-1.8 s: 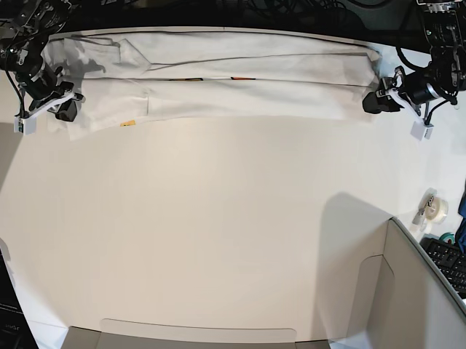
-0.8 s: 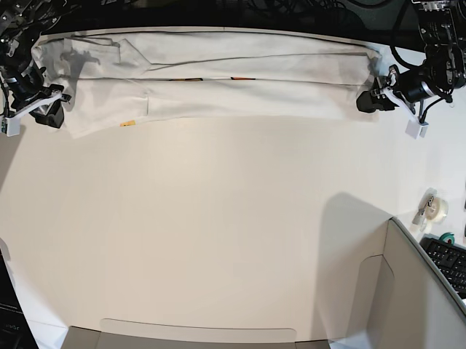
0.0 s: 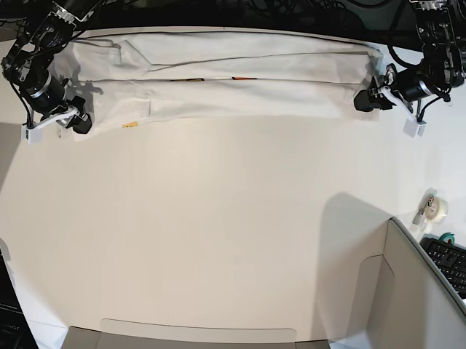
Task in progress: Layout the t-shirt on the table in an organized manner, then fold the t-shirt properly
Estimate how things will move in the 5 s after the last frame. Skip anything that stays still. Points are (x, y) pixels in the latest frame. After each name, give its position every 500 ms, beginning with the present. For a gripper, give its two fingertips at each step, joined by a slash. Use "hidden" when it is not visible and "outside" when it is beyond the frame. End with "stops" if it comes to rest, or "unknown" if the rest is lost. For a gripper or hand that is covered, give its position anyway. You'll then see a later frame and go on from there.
robot's left gripper: (366, 105)/(357, 106) (367, 106)/(357, 107) (367, 106)/(357, 107) (366, 105)/(357, 106) (366, 102)/(357, 103) (366, 102)/(357, 103) (366, 103)/(357, 104) (362, 103)/(353, 104) (368, 105)/(358, 106) (399, 98)/(389, 102) (399, 82)/(391, 89)
robot's right gripper: (93, 126)/(84, 121) (99, 126)/(98, 126) (96, 124)/(95, 123) (95, 121)/(88, 120) (105, 124)/(99, 122) (101, 133)/(100, 133) (134, 106)/(134, 107) (137, 65)/(137, 65) (122, 76)/(102, 80) (115, 96)/(96, 98) (118, 94)/(99, 95)

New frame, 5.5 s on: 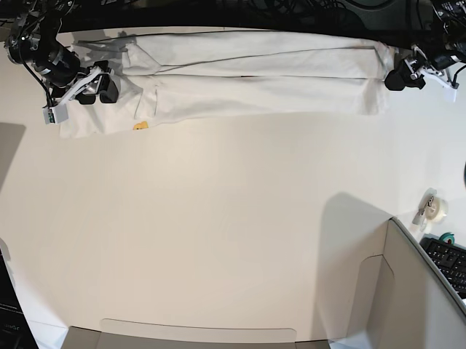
white t-shirt: (216, 76) (216, 76) (216, 76) (215, 76) (199, 81) (170, 81) (165, 81) stops
robot's left gripper: (398, 77)/(389, 87) (400, 80)/(390, 86) (370, 81)/(357, 84) (363, 78)/(362, 79) (330, 91)/(329, 90) (247, 86)/(246, 84) (230, 91)/(229, 90) (205, 86)/(204, 85) (199, 87)/(198, 86) (200, 92)/(192, 81) (201, 100)/(193, 90)
robot's right gripper: (118, 94)/(100, 95) (121, 100)/(103, 100) (120, 107)/(101, 107) (116, 109)/(98, 108) (94, 115)/(77, 112) (43, 98)/(29, 89) (37, 91)/(24, 82) (38, 91)/(25, 82) stops

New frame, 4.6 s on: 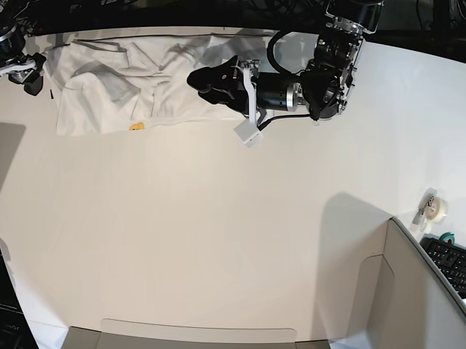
robot's left gripper: (200, 92)/(192, 80) (206, 98)/(198, 88) (209, 98)/(201, 89) (215, 98)/(206, 88) (215, 99)/(206, 89) (215, 99)/(206, 89) (215, 99)/(206, 89) (220, 97)/(209, 90) (158, 97)/(156, 95) (169, 95)/(167, 93) (181, 97)/(178, 95)
robot's right gripper: (43, 88)/(29, 79) (40, 91)/(27, 81) (56, 92)/(40, 87) (71, 100)/(58, 95) (83, 104)/(71, 98) (85, 98)/(73, 93) (70, 90)/(58, 84) (66, 90)/(56, 83) (67, 91)/(57, 84) (77, 99)/(67, 93) (63, 97)/(52, 90)

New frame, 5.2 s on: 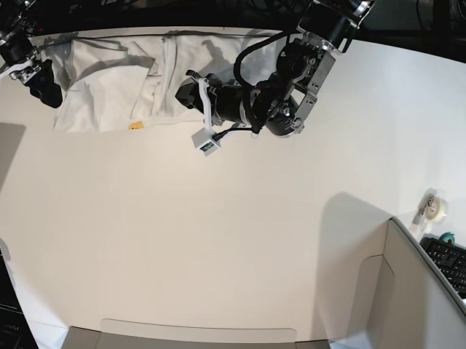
robot's left gripper: (180, 97)/(178, 95) (184, 97)/(182, 95) (184, 91)/(182, 90) (185, 88)/(183, 86) (185, 89)/(182, 87) (185, 85)/(183, 83) (185, 85)/(183, 83) (185, 86)/(183, 84) (185, 86)/(183, 84) (214, 97)/(212, 95) (269, 91)/(267, 90)
robot's right gripper: (61, 102)/(52, 96) (77, 97)/(66, 88) (72, 98)/(63, 88) (72, 99)/(60, 90) (64, 106)/(49, 95) (62, 105)/(42, 94) (79, 106)/(60, 96) (90, 109)/(70, 100) (94, 104)/(79, 99) (89, 97)/(87, 97) (76, 97)/(74, 96)

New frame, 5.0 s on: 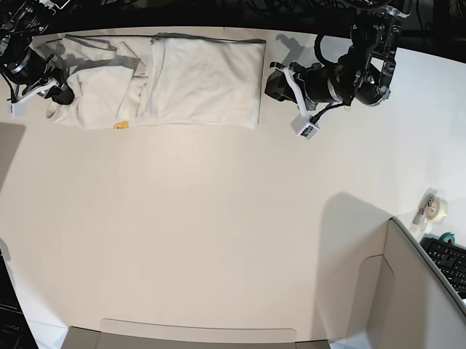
white t-shirt: (154, 81) (166, 85) (185, 91) (208, 98) (221, 103) (225, 105) (225, 108) (222, 111) (220, 114) (218, 117) (216, 119)
robot's left gripper: (269, 92)/(267, 90) (269, 84)/(266, 83) (270, 81)/(268, 80) (266, 82)/(263, 81) (261, 82)/(259, 80) (259, 87)/(257, 85) (260, 93)/(258, 92) (262, 96)/(260, 95) (265, 100)/(262, 99) stops
robot's right gripper: (75, 97)/(73, 96) (84, 109)/(81, 109) (153, 113)/(150, 113) (211, 118)/(208, 119) (231, 117)/(228, 118) (245, 117)/(243, 119) (257, 111)/(241, 124) (269, 124)/(255, 138) (215, 184)/(201, 190) (212, 153)/(212, 153) (194, 140)/(193, 140)

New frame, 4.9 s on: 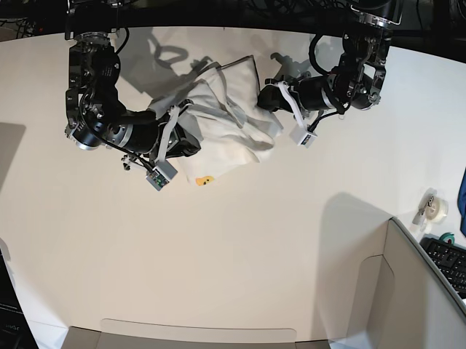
white t-shirt: (216, 119) (216, 119) (215, 122) (215, 123) (214, 123) (212, 124) (212, 124) (214, 123) (216, 122) (216, 122) (224, 125)
robot's left gripper: (263, 103)/(261, 102) (264, 102)/(262, 101) (264, 105)/(262, 104) (264, 105)/(262, 105) (271, 113)/(269, 112) (293, 160)/(290, 159) (215, 121)/(213, 119) (241, 98)/(239, 97) (249, 97)/(247, 96) (251, 100)/(249, 99) (269, 135)/(267, 134)
robot's right gripper: (196, 141)/(196, 141) (228, 114)/(227, 115) (272, 118)/(271, 118) (225, 133)/(225, 134) (261, 121)/(261, 121) (190, 163)/(190, 163) (174, 167)/(173, 167) (195, 169)/(194, 169) (197, 197)/(196, 197) (210, 179)/(210, 179) (182, 146)/(181, 146)

